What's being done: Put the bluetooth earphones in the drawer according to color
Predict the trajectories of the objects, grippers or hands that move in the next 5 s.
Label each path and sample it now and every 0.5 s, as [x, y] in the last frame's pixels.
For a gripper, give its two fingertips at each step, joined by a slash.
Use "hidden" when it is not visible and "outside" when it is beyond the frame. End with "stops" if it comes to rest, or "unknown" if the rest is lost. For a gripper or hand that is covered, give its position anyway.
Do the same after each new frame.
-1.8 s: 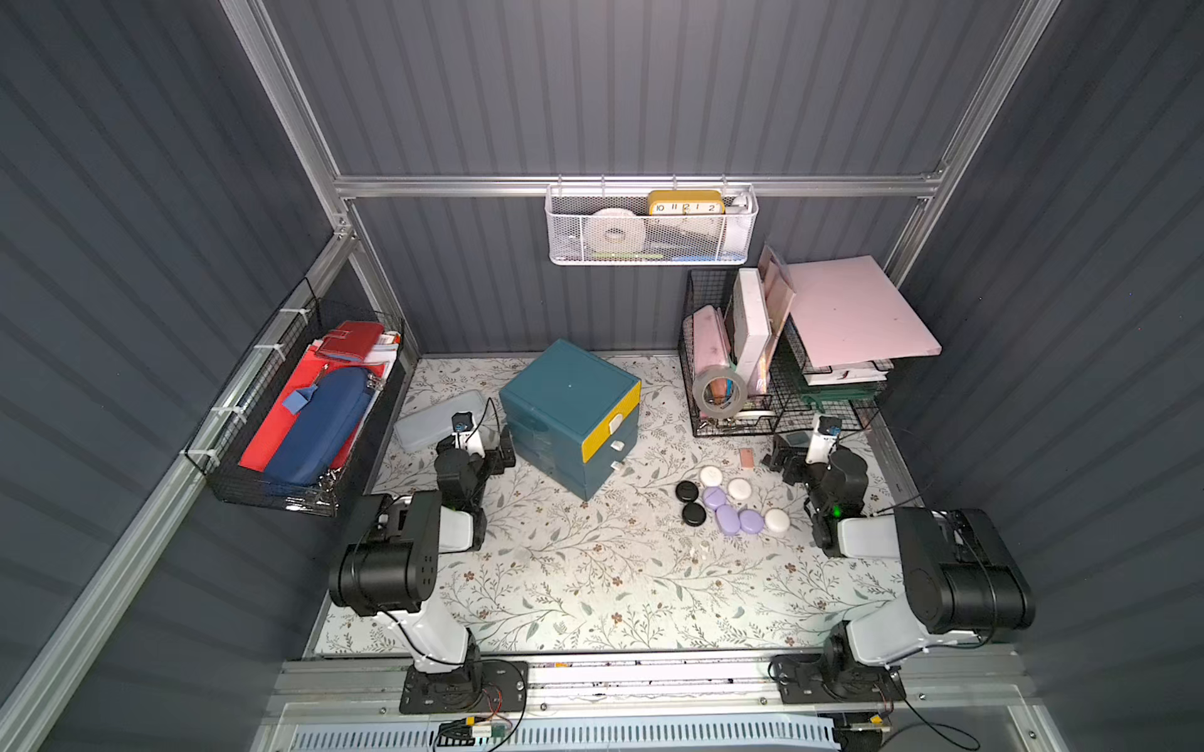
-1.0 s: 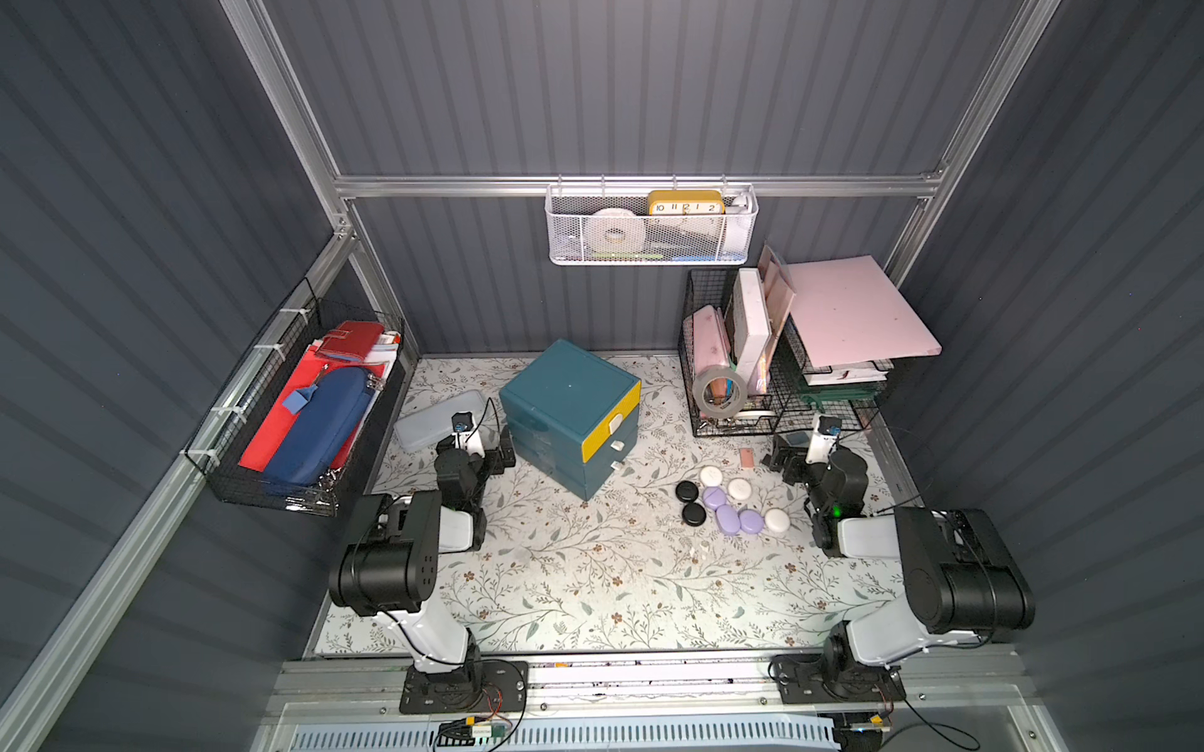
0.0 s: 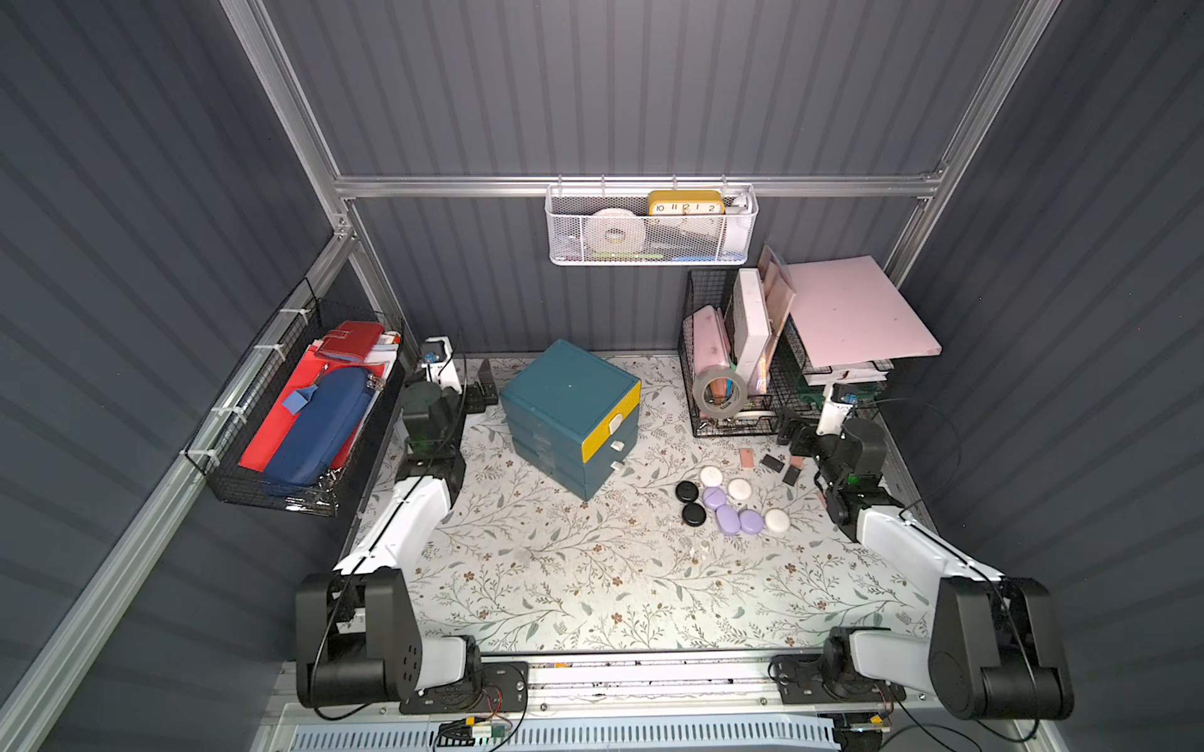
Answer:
left gripper: [495, 384]/[484, 363] [522, 388]/[520, 364] [545, 397]/[550, 371] [553, 408]/[560, 382] stops
right gripper: [777, 438]/[794, 419] [716, 436]/[736, 418] [663, 436]/[685, 419] [638, 437]/[659, 421] [620, 433]/[639, 418] [611, 429]/[627, 416] [609, 425]/[617, 418] [611, 425]/[615, 421] [625, 432]/[628, 429] [639, 441]/[642, 437] [642, 444]/[647, 438]

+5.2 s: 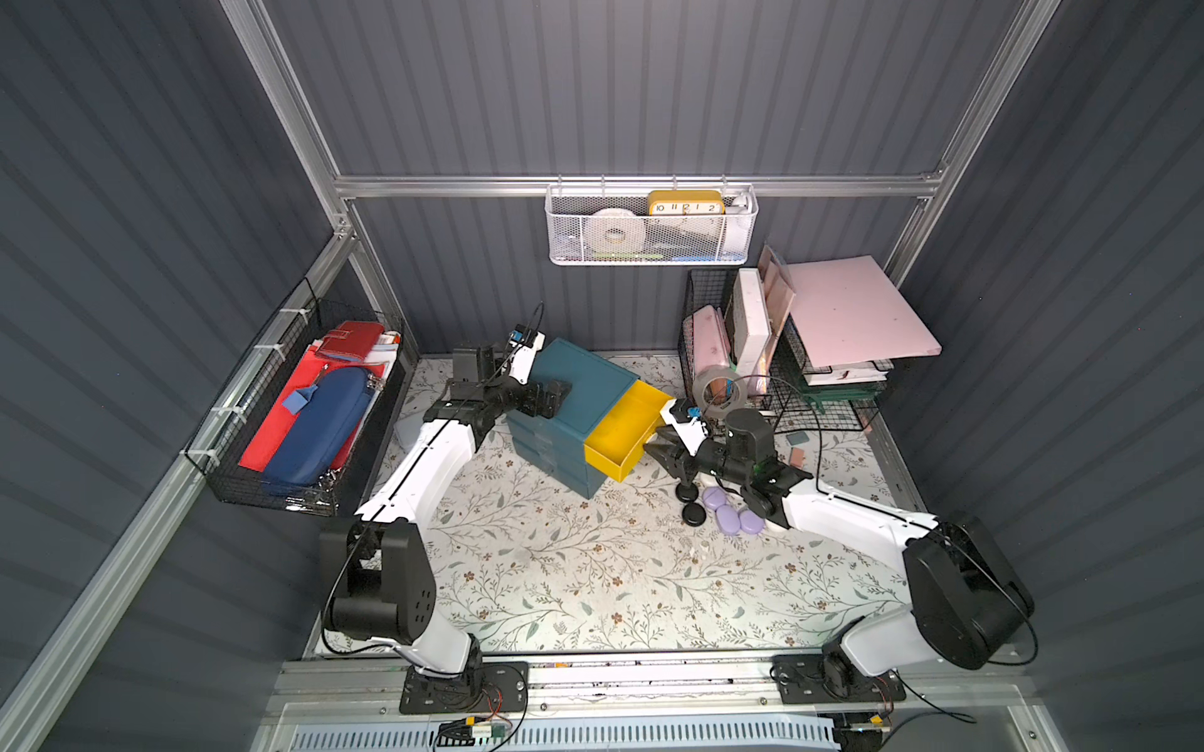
white round earphone case: [777, 519] [777, 519] [777, 519] [777, 519] [777, 519] [779, 523] [785, 524] [780, 496] [761, 427] [702, 389] [654, 394]
right gripper: [643, 446]/[651, 438] [670, 446]/[687, 432] [752, 451]/[762, 427] [762, 504]/[783, 495] [762, 515]/[790, 519] [764, 517]/[794, 526] [770, 519]/[797, 530] [769, 498]/[780, 486] [751, 433]/[761, 415] [692, 397]/[707, 381] [643, 402]/[660, 385]

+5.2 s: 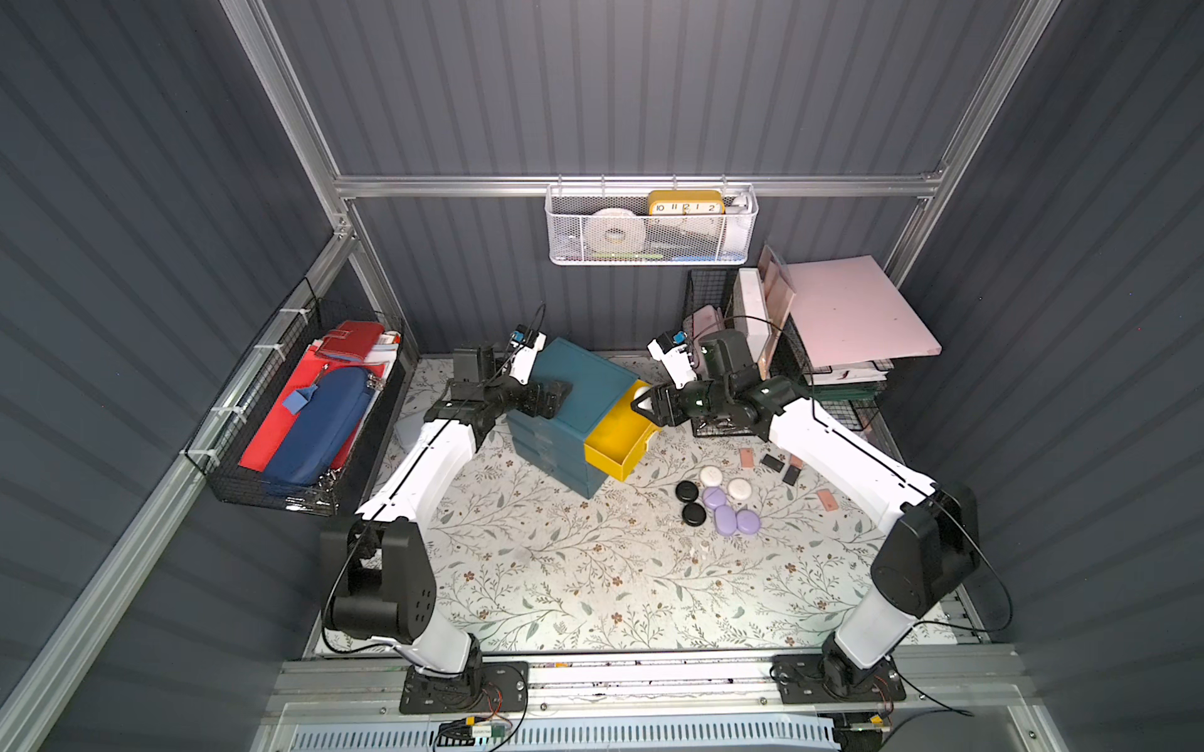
white round earphone case: [643, 399] [637, 415] [624, 429] stops
right gripper: [632, 406]/[649, 389] [628, 413]/[647, 393] [658, 407]/[677, 383] [707, 410]/[721, 385] [736, 453]/[750, 433] [731, 476]/[755, 471] [727, 485]/[756, 489] [726, 487]/[756, 493] [728, 488]/[756, 494] [732, 487]/[756, 492] [732, 471]/[750, 469]

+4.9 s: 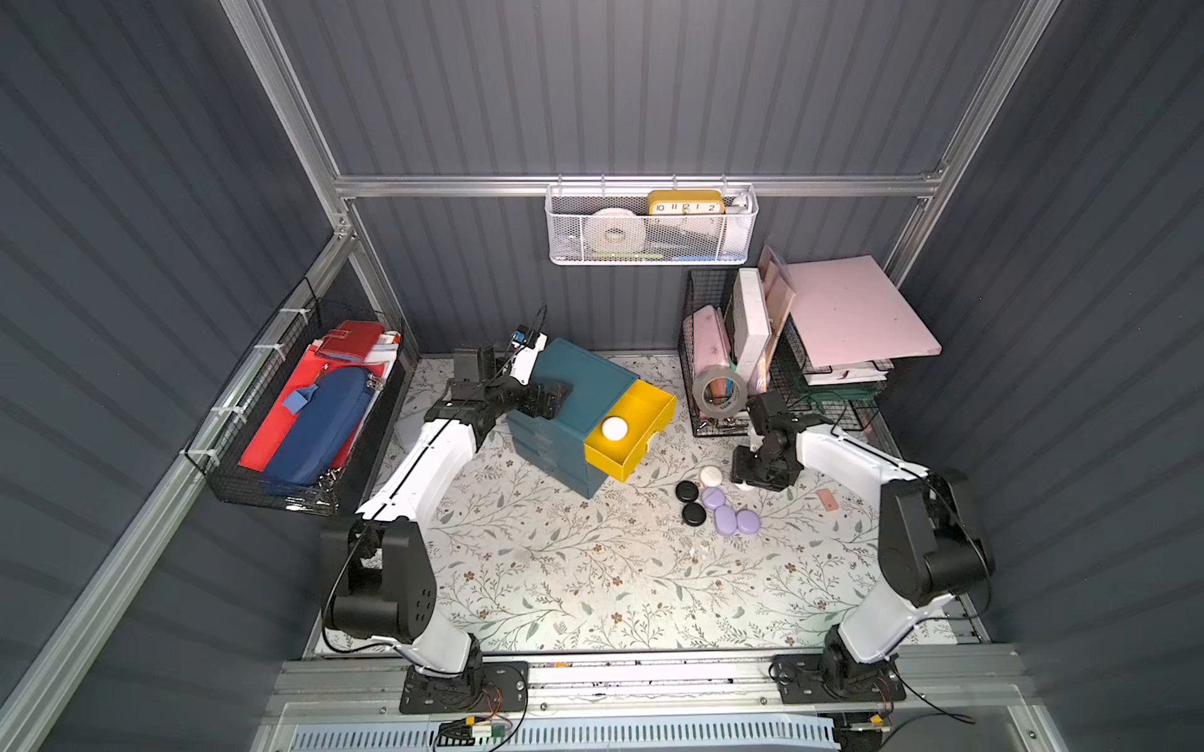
white round earphone case: [743, 481] [726, 429] [693, 393] [659, 392] [642, 399] [637, 405] [640, 426] stops
right gripper: [734, 479]/[754, 483] [717, 433]/[730, 418] [682, 398]/[698, 384] [649, 399]/[666, 385] [632, 406]/[649, 391] [627, 411]/[644, 396] [629, 410]/[648, 391] [674, 411]/[690, 391] [699, 441]/[713, 422] [699, 463]/[721, 455] [695, 468]/[723, 466]

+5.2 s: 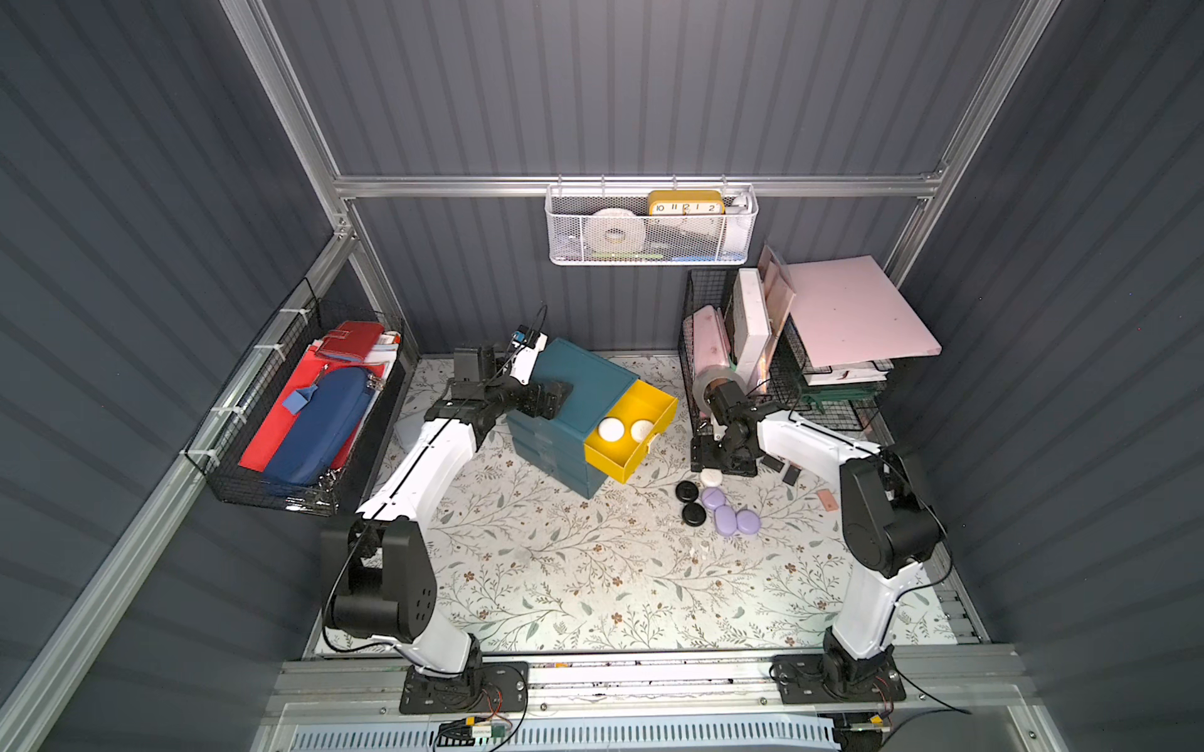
white round earphone case: [711, 476] [711, 476] [711, 476] [711, 477] [711, 452] [711, 421] [711, 389] [667, 388] [642, 398] [637, 406] [635, 412]
right gripper: [694, 470]/[724, 470] [694, 475]/[724, 476] [696, 477]/[724, 479] [699, 478]/[723, 479] [700, 454]/[721, 451] [700, 424]/[719, 417] [700, 395]/[717, 382] [655, 397]/[674, 384] [630, 406]/[649, 393] stops

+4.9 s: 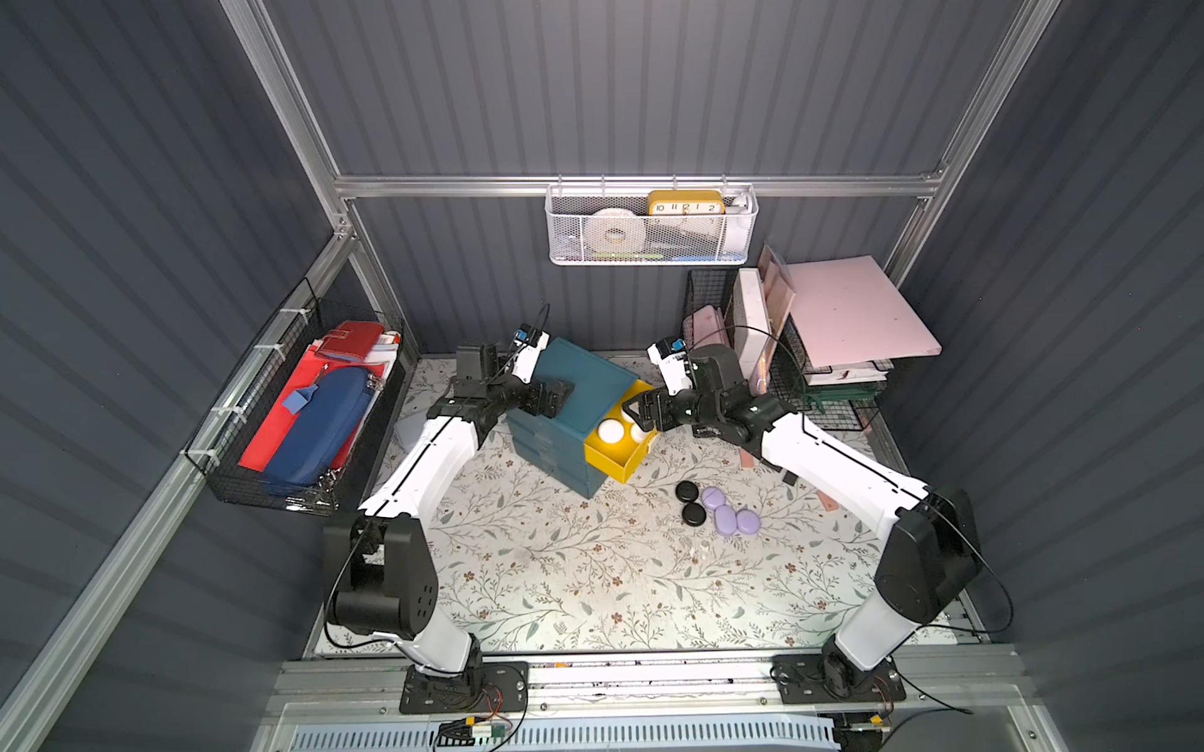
right gripper: [625, 412]/[645, 393] [638, 404]/[653, 389] [675, 421]/[681, 414] [668, 427]/[672, 421] [649, 420]/[653, 414] [634, 412]/[638, 409] [627, 408]/[631, 404] [631, 411]/[634, 407] [635, 426]/[641, 419] [629, 437]/[637, 425] [625, 442]/[634, 429]

